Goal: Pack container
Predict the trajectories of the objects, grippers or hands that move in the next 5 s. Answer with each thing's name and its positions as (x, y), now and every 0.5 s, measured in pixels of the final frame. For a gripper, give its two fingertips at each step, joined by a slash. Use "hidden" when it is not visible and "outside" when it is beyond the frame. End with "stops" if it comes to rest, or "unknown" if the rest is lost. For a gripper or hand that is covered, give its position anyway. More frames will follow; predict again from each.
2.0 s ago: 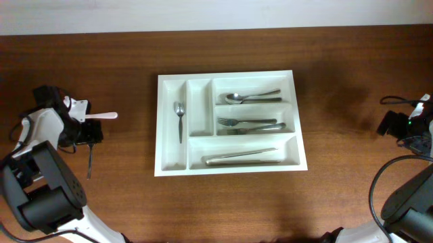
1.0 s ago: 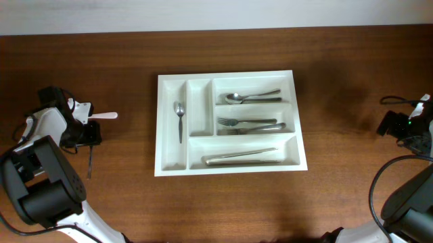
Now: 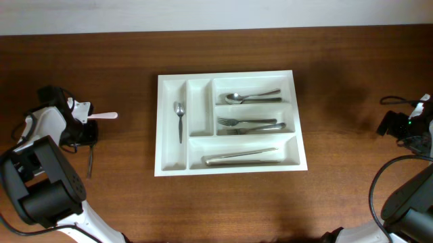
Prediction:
small metal spoon: (90, 157) (103, 138) (138, 121) (166, 126) (175, 130) stops
robot's left gripper: (88, 140)/(96, 140) (88, 115)/(96, 115) (133, 102)/(141, 101) (165, 104)/(173, 103) (166, 100)/(182, 99) (115, 97)/(142, 83) (90, 116)/(101, 87) (89, 130)/(97, 103) (81, 134)/(87, 106) (82, 134)/(87, 106) (90, 140)/(95, 113)

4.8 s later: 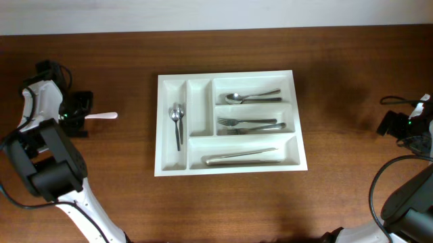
pale pink plastic knife: (89, 116) (90, 119) (90, 123) (102, 114) (133, 84) (175, 82) (192, 91) (193, 101) (199, 112) stops
robot's left gripper: (87, 136)/(92, 109) (90, 139)/(95, 113) (91, 129)/(92, 124) (87, 120)/(88, 119) (107, 72)/(109, 71) (191, 83)/(193, 83) (189, 88)/(193, 88) (188, 98)/(195, 98) (176, 92)/(204, 90) (120, 57)/(158, 51) (108, 81)/(154, 72)

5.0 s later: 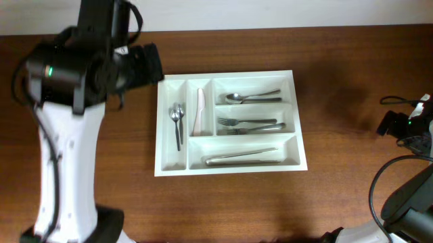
robot's left gripper: (108, 81)/(154, 72) (125, 125)/(177, 130) (54, 205)/(100, 206) (81, 176)/(131, 178) (132, 128)/(172, 144) (118, 145)/(156, 158) (116, 151)/(154, 158) (106, 155)/(144, 155) stops
robot's right gripper: (381, 133)/(412, 150) (381, 133)/(412, 150) (381, 133)/(412, 150) (381, 133)/(412, 150) (381, 133)/(412, 150) (381, 133)/(412, 150) (381, 133)/(412, 150) (381, 133)/(412, 150) (381, 133)/(412, 150) (381, 133)/(412, 150) (387, 120)/(417, 138)

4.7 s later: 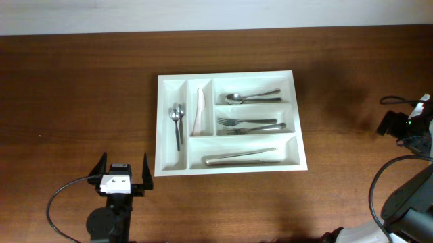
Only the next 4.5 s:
robot's right gripper: (381, 133)/(412, 150) (397, 96)/(428, 114) (390, 67)/outside (333, 134)/(380, 131) (317, 142)/(357, 139) (306, 148)/(342, 146) stops

